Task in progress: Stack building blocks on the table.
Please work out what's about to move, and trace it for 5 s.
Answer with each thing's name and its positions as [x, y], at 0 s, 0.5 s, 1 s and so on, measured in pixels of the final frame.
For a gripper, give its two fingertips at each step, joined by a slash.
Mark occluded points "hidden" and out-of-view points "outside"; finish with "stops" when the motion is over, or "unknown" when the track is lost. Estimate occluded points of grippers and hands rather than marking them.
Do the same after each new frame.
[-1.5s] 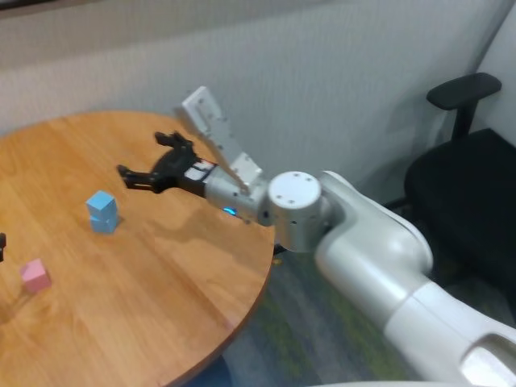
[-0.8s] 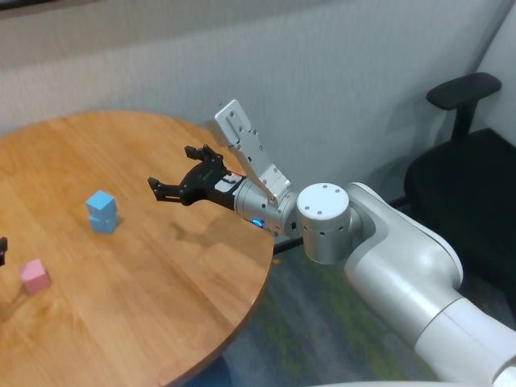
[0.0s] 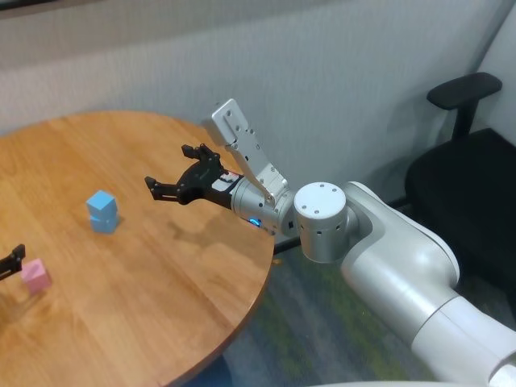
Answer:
pink block: [36, 276] [36, 276] [36, 276] [36, 276] [36, 276] [36, 276] [36, 276] [35, 276] [34, 272] [32, 252] [30, 232]
left gripper: [0, 231]/[21, 248] [1, 237]/[32, 254] [2, 244]/[42, 261] [4, 250]/[50, 266] [8, 253]/[53, 269] [12, 256]/[57, 272] [16, 258]/[60, 274] [19, 259]/[60, 274] [22, 257]/[54, 268] [21, 238]/[52, 249] [20, 220]/[51, 229]

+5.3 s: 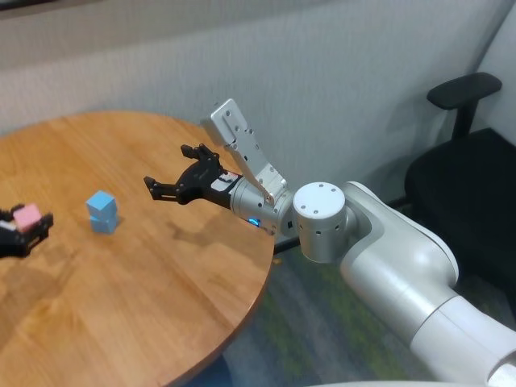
pink block: [29, 220] [52, 211] [75, 202] [93, 194] [95, 186] [97, 183] [95, 183] [93, 185] [94, 188] [96, 188] [95, 193]
left gripper: [19, 209]/[50, 218] [43, 199]/[72, 209] [66, 189]/[95, 201] [85, 181]/[112, 193] [86, 172]/[113, 185] [87, 170]/[115, 182] [85, 171]/[113, 183] [83, 172]/[111, 184] [84, 175]/[113, 187] [86, 175]/[114, 187] [80, 169]/[116, 185]

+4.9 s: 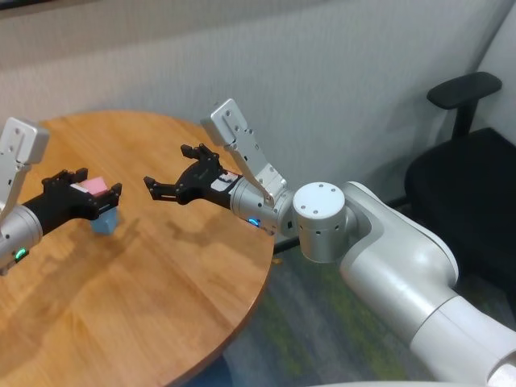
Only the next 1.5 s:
left gripper: [84, 172]/[119, 187] [65, 157]/[108, 176] [36, 152]/[72, 171] [0, 152]/[18, 171]

